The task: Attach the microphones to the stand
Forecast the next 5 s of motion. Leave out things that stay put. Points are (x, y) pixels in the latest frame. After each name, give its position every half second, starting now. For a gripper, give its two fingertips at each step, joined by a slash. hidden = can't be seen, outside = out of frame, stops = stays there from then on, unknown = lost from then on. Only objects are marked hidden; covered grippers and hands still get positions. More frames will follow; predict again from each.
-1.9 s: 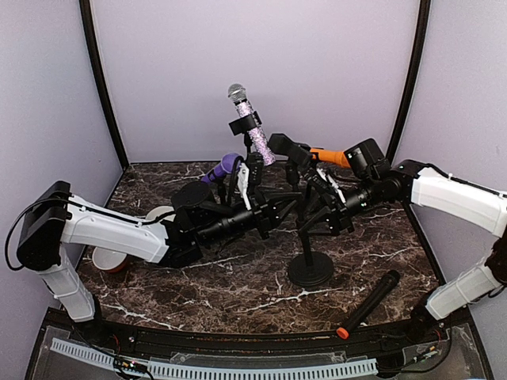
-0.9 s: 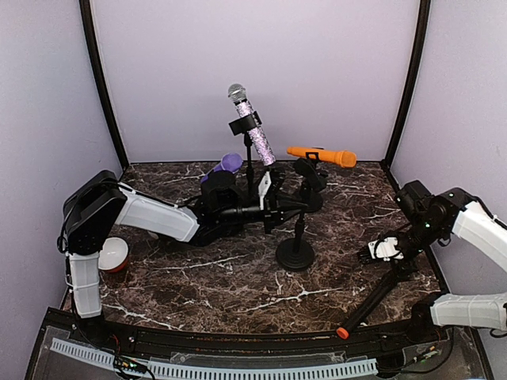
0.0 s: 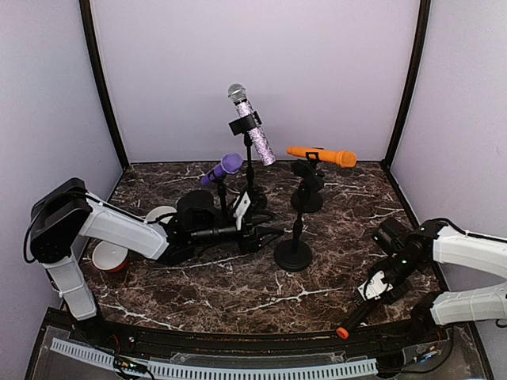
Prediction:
black microphone with orange end: (368, 304) (322, 301) (279, 299) (276, 298) (276, 298) (276, 298) (276, 298) (274, 298) (279, 285) (286, 242) (268, 210)
robot's left gripper: (275, 217)/(282, 233) (258, 241)/(266, 259) (223, 253)/(234, 268) (219, 260)/(233, 279) (254, 281)/(262, 299) (259, 296)/(265, 313) (253, 299)/(257, 313) (253, 301)/(256, 312) (257, 294)/(260, 305) (263, 256)/(267, 270) (252, 221)/(259, 232)
robot's right gripper: (384, 301)/(372, 282) (349, 306)/(342, 296) (282, 306)/(278, 295) (290, 296)/(282, 263) (341, 285)/(340, 250) (347, 280)/(350, 247) (345, 279)/(348, 248) (341, 274)/(343, 244) (352, 237)/(352, 209) (350, 181)/(349, 157) (321, 180)/(320, 155)

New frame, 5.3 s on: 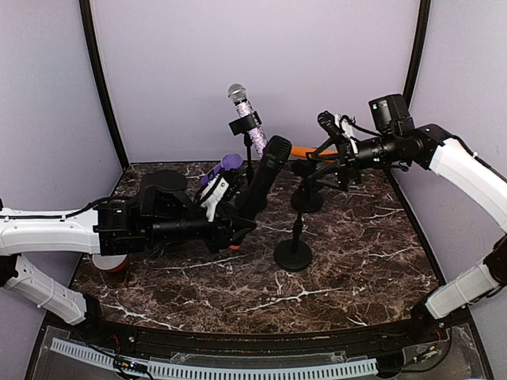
black microphone with orange end: (258, 192) (251, 189) (246, 190) (240, 191) (244, 192) (249, 191) (249, 192) (248, 188) (247, 186) (244, 184) (247, 182)
black microphone stand with clip: (298, 217) (295, 221) (290, 227) (282, 238) stops
robot's left gripper: (246, 215)/(254, 225) (242, 211)/(250, 220) (238, 213)/(246, 222) (232, 215)/(240, 224) (240, 219)/(247, 229) (242, 216)/(250, 225) (243, 213)/(253, 225) (245, 211)/(253, 220) (243, 209)/(251, 218) (241, 207)/(248, 217) (245, 205)/(253, 215)
robot's right gripper: (310, 180)/(312, 157) (297, 177)/(298, 167) (288, 180)/(288, 175) (281, 195)/(279, 179) (274, 172)/(268, 144) (255, 163)/(252, 155) (253, 164)/(250, 155) (256, 164)/(251, 151) (306, 190)/(300, 162) (303, 212)/(298, 188) (301, 217)/(296, 194)

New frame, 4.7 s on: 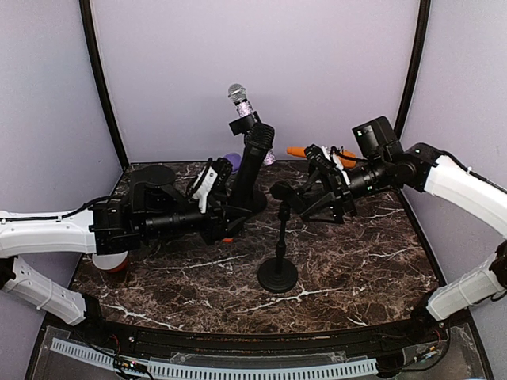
black microphone with orange end: (246, 181) (249, 182) (250, 183) (250, 183) (258, 178) (264, 177) (268, 177) (268, 192) (268, 197) (273, 200) (279, 193)
robot's left gripper: (242, 205)/(250, 214) (246, 206)/(254, 215) (246, 206)/(254, 215) (246, 206)/(254, 216) (253, 204)/(259, 215) (262, 203)/(268, 214) (265, 201)/(272, 214) (254, 221)/(260, 233) (256, 216)/(262, 229) stops
robot's right gripper: (302, 218)/(297, 196) (299, 216)/(294, 193) (298, 212)/(293, 193) (296, 211)/(293, 196) (296, 210)/(293, 196) (296, 209)/(293, 197) (295, 206)/(292, 196) (295, 206)/(292, 196) (297, 205)/(294, 196) (298, 209)/(291, 190) (328, 200)/(322, 172)

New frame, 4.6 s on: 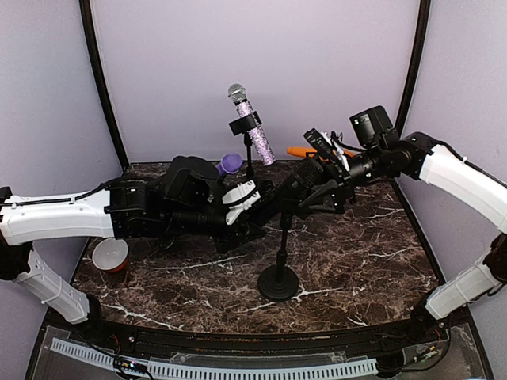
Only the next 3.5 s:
black microphone with orange end: (274, 201) (280, 189) (287, 178) (285, 155) stops
black microphone stand with clip: (283, 244) (286, 232) (290, 220) (290, 197) stops
robot's left gripper: (258, 219)/(264, 233) (258, 212)/(265, 226) (269, 190)/(278, 202) (271, 168)/(280, 177) (270, 164)/(286, 177) (240, 162)/(269, 183) (241, 171)/(265, 195) (175, 138)/(210, 149)
robot's right gripper: (302, 207)/(293, 184) (336, 193)/(334, 167) (346, 173)/(352, 151) (347, 171)/(355, 150) (345, 173)/(353, 153) (350, 174)/(362, 154) (353, 173)/(369, 154) (372, 136)/(398, 127)

